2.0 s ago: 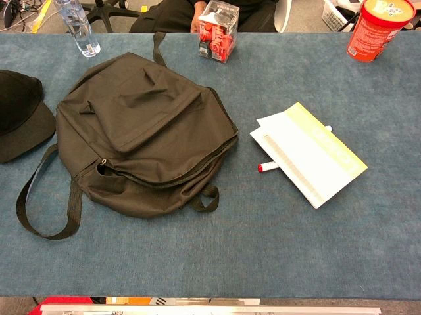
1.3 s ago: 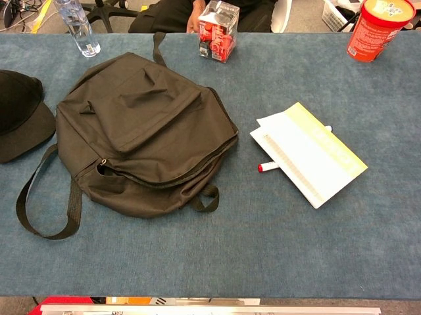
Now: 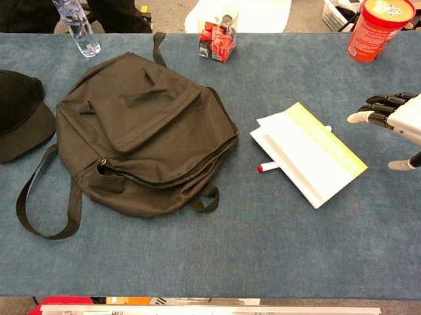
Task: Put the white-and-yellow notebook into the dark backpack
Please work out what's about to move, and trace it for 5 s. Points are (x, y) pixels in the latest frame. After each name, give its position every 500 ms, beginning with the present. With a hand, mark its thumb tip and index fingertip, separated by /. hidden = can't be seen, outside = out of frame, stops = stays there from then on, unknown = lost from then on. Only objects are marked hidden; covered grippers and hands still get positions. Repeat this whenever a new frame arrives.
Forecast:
white-and-yellow notebook: (309, 154) (309, 154) (308, 154) (295, 152) (291, 147) (275, 134) (262, 128) (252, 123) (258, 106) (287, 75) (328, 48)
right robot hand: (389, 165)/(349, 119) (379, 164)/(332, 118) (359, 161)/(314, 121) (339, 171)/(297, 129) (327, 171)/(287, 134) (305, 159)/(276, 135) (288, 141)/(267, 126) (277, 137)/(267, 128) (284, 115)/(281, 109) (313, 79)/(314, 73) (363, 49)/(364, 39)

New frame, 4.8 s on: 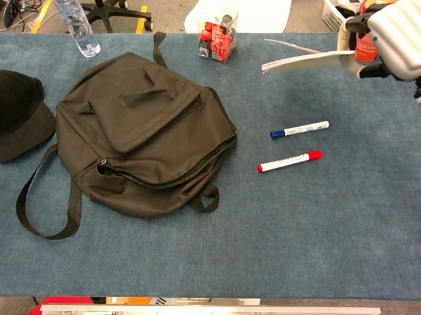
white-and-yellow notebook: (308, 58) (358, 34) (372, 33) (373, 35) (378, 35) (382, 34) (382, 32) (376, 34) (350, 47) (306, 64) (271, 70)
dark backpack: (146, 135) (146, 135) (146, 135) (146, 135) (146, 135) (146, 135) (145, 134) (143, 131) (142, 123) (141, 117) (141, 116)
left robot hand: outside (55, 171)/(90, 114) (95, 184)/(135, 135) (118, 191)/(156, 143) (136, 190)/(170, 142) (152, 182)/(179, 137) (159, 162)/(168, 126) (150, 130)/(139, 99) (127, 96)/(100, 66) (119, 88)/(91, 59) (118, 86)/(90, 56)
right robot hand: (341, 58)/(342, 50) (397, 36)/(398, 24) (410, 35)/(412, 22) (412, 37)/(414, 23) outside outside outside outside (386, 44)/(386, 22) (341, 54)/(338, 30) (304, 53)/(300, 36)

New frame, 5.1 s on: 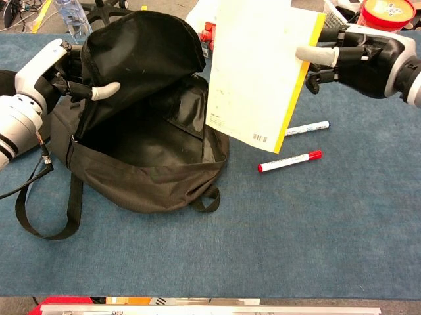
white-and-yellow notebook: (264, 71) (233, 81) (224, 114) (203, 116) (186, 115) (173, 109) (189, 125) (191, 123) (166, 124) (167, 122) (155, 120)
dark backpack: (141, 116) (140, 114) (138, 109) (138, 108) (137, 108) (136, 106) (134, 105) (135, 106) (135, 107) (135, 108) (136, 111)
left robot hand: (118, 85)/(89, 55) (116, 83)/(87, 52) (108, 75)/(81, 45) (107, 75)/(79, 45) (106, 76)/(77, 46) (103, 73)/(74, 44) (99, 72)/(70, 43) (101, 77)/(72, 47) (101, 79)/(71, 48) (101, 81)/(72, 49) (105, 84)/(77, 52)
right robot hand: (297, 53)/(293, 37) (267, 56)/(262, 46) (258, 98)/(252, 90) (235, 97)/(229, 91) (217, 96)/(210, 92) (207, 95)/(200, 93) (220, 111)/(212, 108) (222, 107)/(215, 107) (195, 104)/(189, 106) (196, 99)/(189, 104) (184, 95)/(177, 100)

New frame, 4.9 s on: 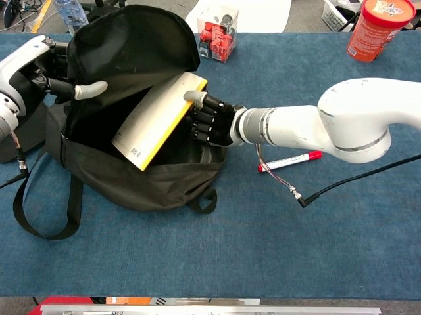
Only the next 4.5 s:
white-and-yellow notebook: (158, 120) (145, 118) (143, 118) (157, 123) (162, 130) (161, 130) hidden hidden hidden hidden
dark backpack: (136, 111) (136, 110) (136, 111) (137, 116) (139, 127) (142, 135) stops
left robot hand: (105, 85)/(77, 52) (104, 84)/(75, 51) (104, 85)/(76, 52) (109, 92)/(84, 57) (119, 121)/(115, 81) (121, 152)/(145, 101) (95, 141)/(116, 82) (34, 113)/(41, 55) outside outside
right robot hand: (185, 96)/(179, 101) (180, 94)/(170, 95) (184, 89)/(172, 89) (215, 86)/(203, 82) (271, 72)/(257, 61) (326, 50)/(310, 32) (375, 61)/(358, 34) outside outside outside

